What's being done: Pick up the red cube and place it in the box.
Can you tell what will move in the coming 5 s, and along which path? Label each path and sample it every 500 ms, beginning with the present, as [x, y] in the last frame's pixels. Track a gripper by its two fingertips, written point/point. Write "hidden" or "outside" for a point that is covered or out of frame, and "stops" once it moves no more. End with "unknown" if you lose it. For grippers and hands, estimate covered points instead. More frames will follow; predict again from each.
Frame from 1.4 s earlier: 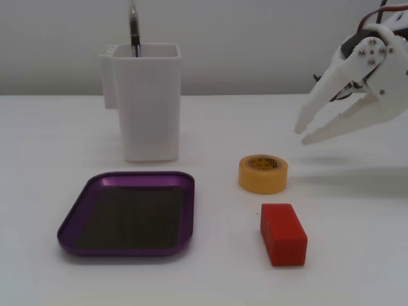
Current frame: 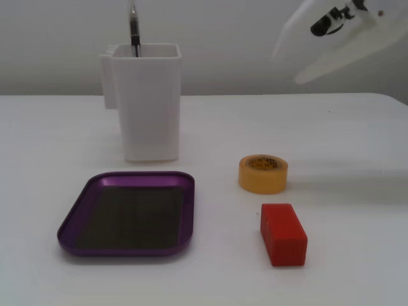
red rectangular block: [284, 234] [284, 234] [284, 234] [284, 234] [284, 234] [299, 231] [227, 144] [182, 162] [154, 180] [152, 191] [151, 193]
white robot gripper: [274, 60]/[296, 81] [260, 115]/[300, 128] [245, 170]/[303, 175] [244, 226]/[319, 224] [243, 243]/[317, 243] [272, 239]/[321, 233] [199, 149]/[249, 149] [160, 165]/[200, 170] [136, 181]/[170, 189] [126, 157]/[164, 170] [106, 74]/[154, 94]

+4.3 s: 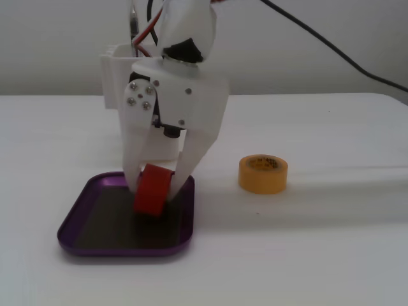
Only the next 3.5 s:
white robot gripper: [134, 191]/[168, 200] [114, 107]/[158, 125] [94, 24]/[148, 49] [169, 21]/[220, 54] [268, 37]/[312, 78] [289, 128]/[326, 157] [291, 138]/[326, 170] [322, 160]/[328, 170]

